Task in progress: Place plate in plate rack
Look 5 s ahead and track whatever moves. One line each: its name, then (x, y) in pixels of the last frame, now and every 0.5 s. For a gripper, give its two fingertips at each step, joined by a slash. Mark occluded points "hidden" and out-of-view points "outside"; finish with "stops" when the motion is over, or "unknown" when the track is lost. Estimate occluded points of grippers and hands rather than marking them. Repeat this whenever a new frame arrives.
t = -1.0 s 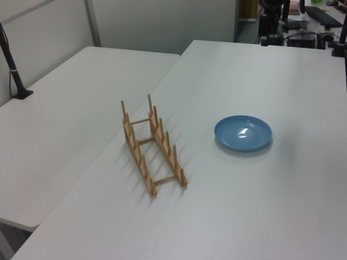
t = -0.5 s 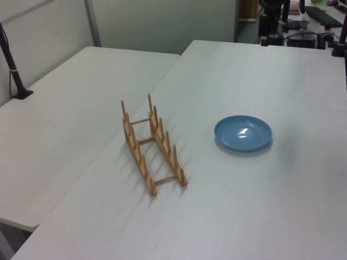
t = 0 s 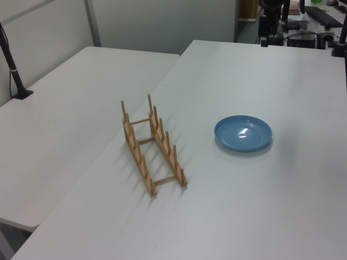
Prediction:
blue plate: (243, 133) (243, 133) (243, 133) (245, 133) (245, 131) (228, 115) (196, 93) (166, 87) (148, 94) (145, 101) (147, 117)
gripper: (273, 35)/(264, 47) (263, 56)/(261, 67) (254, 94)/(256, 106) (248, 116)/(250, 122) (246, 117)/(246, 118) (233, 96)/(233, 97) (208, 71)/(208, 72) (182, 62)/(182, 63) (170, 72)/(169, 73) (167, 80)/(166, 81) (167, 95)/(166, 96)

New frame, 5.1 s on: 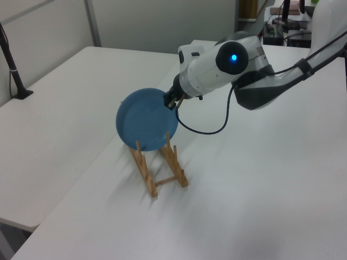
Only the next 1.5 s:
blue plate: (147, 119) (149, 126) stops
gripper: (167, 95)/(166, 97) (172, 91)/(164, 104) (179, 80)/(163, 99) (210, 60)/(197, 76)

